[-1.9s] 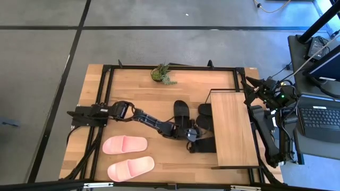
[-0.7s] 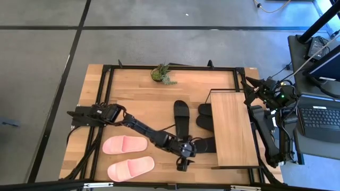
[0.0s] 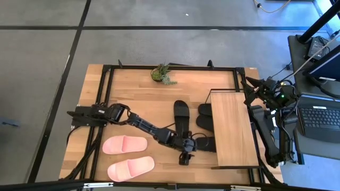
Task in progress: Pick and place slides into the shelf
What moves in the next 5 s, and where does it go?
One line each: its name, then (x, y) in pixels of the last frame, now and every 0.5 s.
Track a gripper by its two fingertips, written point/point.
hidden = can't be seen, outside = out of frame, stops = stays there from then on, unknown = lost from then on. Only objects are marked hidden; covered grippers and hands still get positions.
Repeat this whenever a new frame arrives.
black slide sandal: (182, 119) (182, 119) (182, 119) (182, 119) (182, 119) (182, 119) (182, 119) (182, 119) (181, 118) (185, 125) (185, 123)
robot's left gripper: (195, 147)/(195, 155) (195, 145)/(195, 153) (194, 133)/(197, 140) (191, 114)/(195, 121) (182, 106)/(185, 114) (185, 112)/(185, 120) (184, 108)/(184, 115) (181, 108)/(181, 114) (181, 112)/(181, 112) (185, 117)/(185, 117) (187, 116)/(187, 117)
robot's right gripper: (241, 82)/(246, 78) (241, 82)/(246, 78) (241, 82)/(245, 78) (241, 82)/(245, 78) (241, 82)/(245, 78) (241, 82)/(245, 78) (241, 82)/(245, 78) (241, 82)/(245, 78) (239, 84)/(243, 80) (235, 90)/(236, 85) (231, 88)/(230, 85)

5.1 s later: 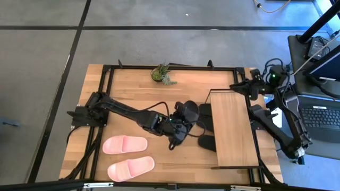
black slide sandal: (184, 122) (184, 122) (176, 122) (172, 126) (170, 129) stops
robot's left gripper: (187, 115)/(187, 115) (188, 116)/(188, 116) (181, 114)/(181, 115) (177, 123)/(177, 123) (175, 124)/(175, 124) (175, 123)/(175, 123) (175, 123)/(175, 123) (175, 122)/(175, 122) stops
robot's right gripper: (230, 88)/(229, 86) (228, 82)/(227, 81) (198, 99)/(198, 97) (186, 110)/(187, 108) (181, 114)/(181, 112) (181, 113)/(181, 111) (179, 112)/(179, 109) (179, 111)/(179, 109) (180, 113)/(180, 112) stops

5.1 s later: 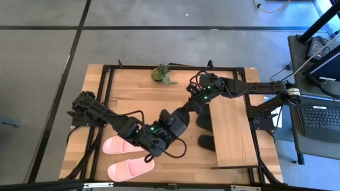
black slide sandal: (172, 129) (173, 129) (175, 128) (180, 122) (183, 118) (183, 118) (182, 118) stops
robot's left gripper: (176, 119)/(174, 123) (170, 115)/(170, 123) (161, 126)/(164, 133) (155, 132)/(160, 137) (149, 131)/(154, 135) (147, 126)/(149, 128) (160, 126)/(161, 130) (163, 128)/(164, 132) (161, 127)/(163, 131) (162, 124)/(164, 128) (164, 126)/(164, 127)
robot's right gripper: (180, 113)/(180, 112) (180, 111)/(180, 110) (182, 109)/(181, 108) (192, 102)/(192, 101) (194, 101)/(194, 100) (195, 102)/(194, 101) (192, 102)/(192, 101) stops

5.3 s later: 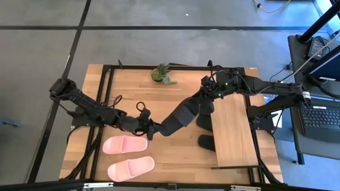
black slide sandal: (180, 116) (183, 125) (189, 146) (194, 159) (194, 158) (192, 157) (191, 161) (192, 158) (194, 158) stops
robot's left gripper: (165, 127)/(165, 128) (166, 133)/(166, 133) (168, 146)/(169, 146) (176, 161)/(177, 161) (178, 158)/(179, 158) (176, 156)/(177, 157) (175, 158)/(176, 158) (176, 156)/(179, 157) (179, 153)/(182, 154) (178, 152)/(182, 155) (179, 149)/(182, 152)
robot's right gripper: (190, 102)/(190, 99) (195, 107)/(192, 96) (216, 108)/(212, 96) (222, 110)/(218, 98) stops

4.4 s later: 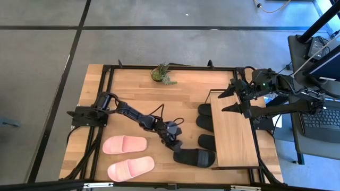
black slide sandal: (194, 158) (195, 157) (195, 157) (194, 156) (195, 156) (199, 157) (203, 158) (207, 159) (212, 159) stops
robot's left gripper: (178, 152)/(182, 155) (179, 149)/(182, 152) (176, 147)/(179, 151) (174, 142)/(177, 147) (169, 135)/(170, 143) (170, 140)/(168, 148) (176, 146)/(174, 154) (190, 152)/(188, 161) (197, 147)/(196, 156) (199, 150)/(197, 158) (195, 148)/(194, 156)
robot's right gripper: (222, 110)/(218, 98) (222, 110)/(218, 99) (222, 110)/(218, 99) (222, 110)/(218, 99) (220, 110)/(217, 99) (216, 109)/(214, 98) (215, 109)/(213, 98) (217, 111)/(215, 100) stops

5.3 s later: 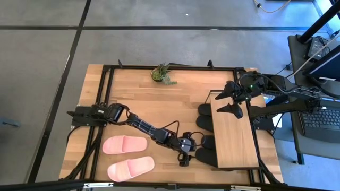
black slide sandal: (215, 159) (217, 160) (222, 161) stops
robot's left gripper: (197, 149)/(196, 157) (199, 151)/(198, 159) (201, 152)/(200, 160) (186, 144)/(185, 153) (178, 134)/(181, 143) (166, 132)/(169, 142) (166, 138)/(169, 146) (139, 133)/(146, 139) (125, 139)/(133, 144) (118, 142)/(126, 146) (115, 140)/(122, 145)
robot's right gripper: (217, 111)/(216, 100) (217, 111)/(215, 100) (217, 111)/(215, 100) (217, 111)/(215, 100) (215, 110)/(213, 98) (215, 109)/(212, 97) (213, 106)/(211, 93) (213, 106)/(211, 93) (209, 106)/(208, 94) (206, 107)/(205, 95) (206, 107)/(205, 95)

